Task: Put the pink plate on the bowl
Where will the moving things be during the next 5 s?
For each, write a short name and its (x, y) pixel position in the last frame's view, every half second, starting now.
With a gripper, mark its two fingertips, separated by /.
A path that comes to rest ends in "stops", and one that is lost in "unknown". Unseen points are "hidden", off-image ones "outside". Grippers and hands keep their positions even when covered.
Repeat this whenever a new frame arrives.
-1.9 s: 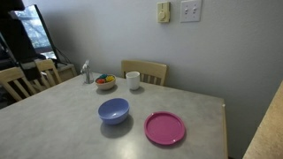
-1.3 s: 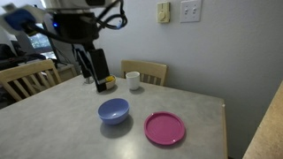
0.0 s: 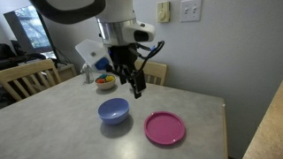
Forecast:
pink plate: (165, 128) (165, 128) (165, 128) (165, 128) (165, 128) (165, 128) (165, 128) (165, 128) (167, 128) (169, 128) (178, 129)
gripper: (139, 97)/(125, 85) (150, 108)/(135, 97) (152, 109)/(137, 98) (159, 113)/(144, 104) (161, 108)/(147, 102) (161, 116)/(147, 108) (161, 118)/(148, 111) (158, 119)/(148, 112) (155, 118)/(151, 116) (155, 118)/(154, 117) (163, 119)/(162, 118)

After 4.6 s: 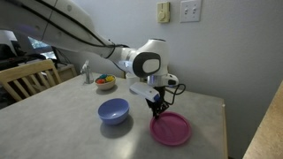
pink plate: (170, 129) (178, 128) (181, 121) (177, 113) (165, 101) (149, 96) (139, 97) (131, 99) (125, 100) (121, 101) (118, 104)
gripper: (156, 119)/(155, 118) (164, 118)/(163, 117) (166, 111)/(164, 111) (161, 103)/(159, 103) (148, 93)/(146, 93) (134, 89)/(132, 89) (125, 90)/(123, 90) (117, 93)/(116, 93) (112, 93)/(111, 93) (109, 95)/(108, 95) (105, 98)/(104, 98)

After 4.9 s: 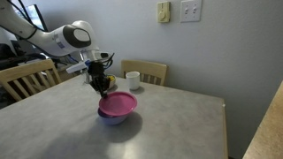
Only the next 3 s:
gripper: (106, 98)/(104, 98) (101, 99)/(100, 100) (100, 101)/(99, 101) (101, 100)/(99, 100) (102, 100)/(99, 100) (105, 97)/(94, 101) (106, 90)/(91, 95)

